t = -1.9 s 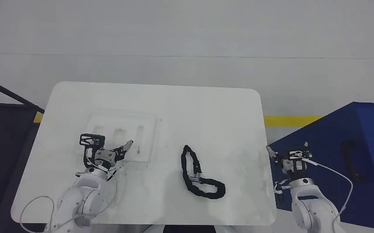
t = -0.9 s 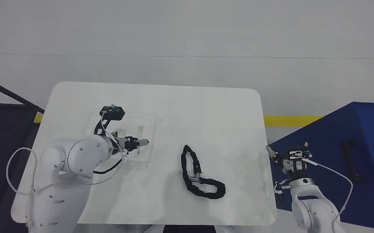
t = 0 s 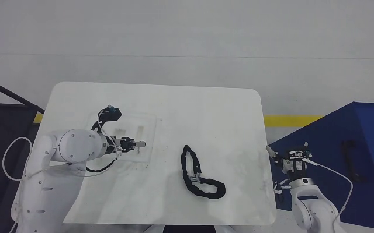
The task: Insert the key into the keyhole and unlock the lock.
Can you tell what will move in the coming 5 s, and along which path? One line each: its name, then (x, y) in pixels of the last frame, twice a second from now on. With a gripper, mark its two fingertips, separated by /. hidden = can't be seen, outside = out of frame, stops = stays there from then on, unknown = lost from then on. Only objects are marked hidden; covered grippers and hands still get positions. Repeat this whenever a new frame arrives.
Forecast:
small silver key: (138, 149) (138, 149) (138, 149) (138, 149) (138, 149) (138, 149) (138, 149) (138, 149) (138, 149) (132, 146) (120, 137)
robot's left gripper: (114, 144)/(146, 144) (120, 144)/(151, 143) (124, 143)/(150, 145) (129, 144)/(149, 146) (133, 146)/(149, 147) (133, 149)/(148, 150) (132, 148)/(146, 148) (133, 150)/(144, 150) (137, 149)/(137, 149) (130, 146)/(130, 146) (121, 132)/(122, 132)

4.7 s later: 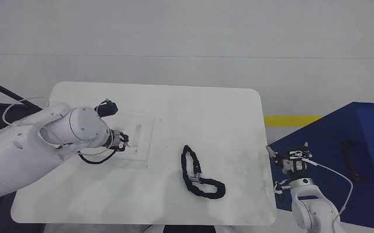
small silver key: (128, 145) (114, 132) (111, 137) (108, 142) (106, 146) stops
black chain lock with silver cylinder: (199, 176) (199, 176) (199, 176) (199, 176) (199, 176) (199, 176) (199, 176) (199, 176) (199, 177) (198, 176) (190, 176)
robot's left gripper: (126, 143)/(126, 143) (112, 131)/(113, 131) (104, 145)/(104, 145) stops
robot's right gripper: (265, 148)/(303, 143) (265, 148)/(303, 143) (265, 148)/(303, 143) (265, 148)/(303, 143) (233, 166)/(269, 147) (203, 203)/(226, 168) (196, 197)/(211, 162) (201, 187)/(207, 170) (201, 197)/(213, 166) (206, 181)/(208, 178) (192, 178)/(192, 177)

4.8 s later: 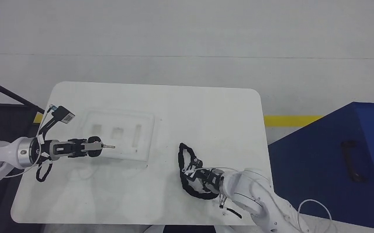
small silver key: (106, 146) (106, 146) (106, 146) (106, 146) (113, 146) (118, 146) (129, 156) (133, 161) (133, 161) (132, 163) (131, 165)
black chain lock with silver cylinder: (196, 175) (182, 177) (168, 180) (163, 177) (164, 173) (168, 170) (165, 176) (162, 178) (162, 180) (162, 180) (164, 182)
robot's left gripper: (104, 145)/(104, 145) (104, 145)/(104, 145) (104, 145)/(104, 145) (104, 145)/(104, 145) (108, 140)/(107, 140) (116, 146)/(116, 146) (126, 155)/(126, 155) (131, 160)/(131, 160) (131, 161)/(131, 161) (131, 162)/(131, 162) (129, 165)/(129, 165)
robot's right gripper: (199, 177)/(200, 177) (188, 181)/(188, 180) (168, 177)/(168, 177) (157, 171)/(157, 171) (161, 166)/(161, 166) (163, 164)/(163, 164) (161, 172)/(160, 171) (157, 174)/(157, 174) (155, 176)/(155, 176) (155, 175)/(155, 174) (157, 180)/(157, 180)

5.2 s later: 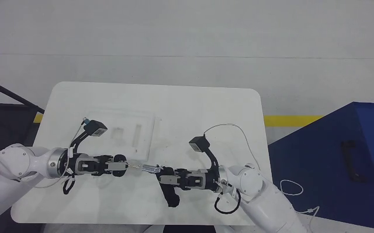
small silver key: (130, 166) (133, 165) (133, 168) (133, 170) (133, 171) (133, 172) (133, 175) (132, 175) (131, 176) (129, 175) (130, 178)
black chain lock with silver cylinder: (165, 183) (165, 186) (166, 187) (167, 188) (167, 189) (167, 189) (166, 190) (165, 191) (166, 191) (167, 197) (168, 199)
robot's left gripper: (129, 166)/(129, 166) (132, 165)/(132, 166) (132, 169)/(132, 169) (132, 171)/(132, 171) (132, 171)/(132, 171) (131, 173)/(131, 173) (131, 176)/(131, 176) stops
robot's right gripper: (159, 180)/(158, 180) (157, 183)/(157, 182) (160, 184)/(160, 184) (158, 186)/(158, 186) (159, 186)/(159, 185) (160, 188)/(159, 187) (159, 190)/(158, 190) (157, 191)/(157, 190) (158, 190)/(158, 189) (159, 197)/(159, 197) (159, 199)/(159, 199)

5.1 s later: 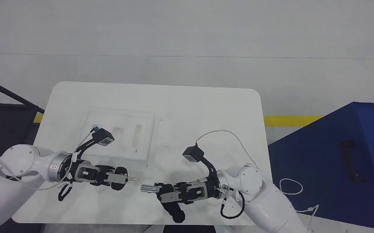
small silver key: (130, 179) (131, 185) (131, 188) (131, 189) (131, 189) (131, 190) (131, 189) (131, 188) (133, 188) (135, 186) (136, 184)
robot's left gripper: (129, 180)/(128, 180) (129, 188)/(129, 188) (128, 189)/(128, 190) (129, 190)/(129, 190) (130, 191)/(130, 191) (130, 190)/(130, 191) (128, 189)/(128, 189) (129, 187)/(128, 187) (131, 189)/(131, 189) (133, 189)/(132, 189) (134, 183)/(134, 184)

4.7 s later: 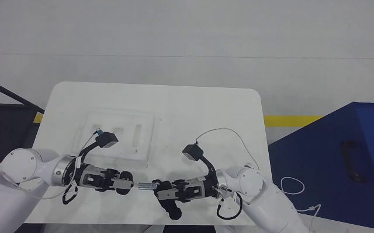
small silver key: (136, 185) (136, 183) (137, 181) (136, 181) (135, 171) (136, 167) (135, 166) (134, 168) (134, 170) (135, 170) (137, 172)
black chain lock with silver cylinder: (164, 197) (164, 196) (163, 195) (163, 194) (169, 186) (170, 185) stops
robot's left gripper: (134, 185)/(134, 186) (136, 184)/(136, 184) (135, 181)/(135, 181) (138, 174)/(124, 186) (134, 166)/(117, 174) (131, 162)/(105, 168) (132, 162)/(113, 168) (132, 165)/(123, 168) (129, 167)/(129, 167) (134, 170)/(133, 170) (135, 172)/(135, 172)
robot's right gripper: (156, 196)/(156, 196) (156, 196)/(156, 196) (156, 193)/(156, 192) (156, 192)/(156, 192) (163, 184)/(162, 184) (163, 182)/(163, 182) (165, 180)/(164, 180) (162, 182)/(162, 182) (160, 184)/(160, 183) (161, 184)/(161, 183) (164, 183)/(164, 183)

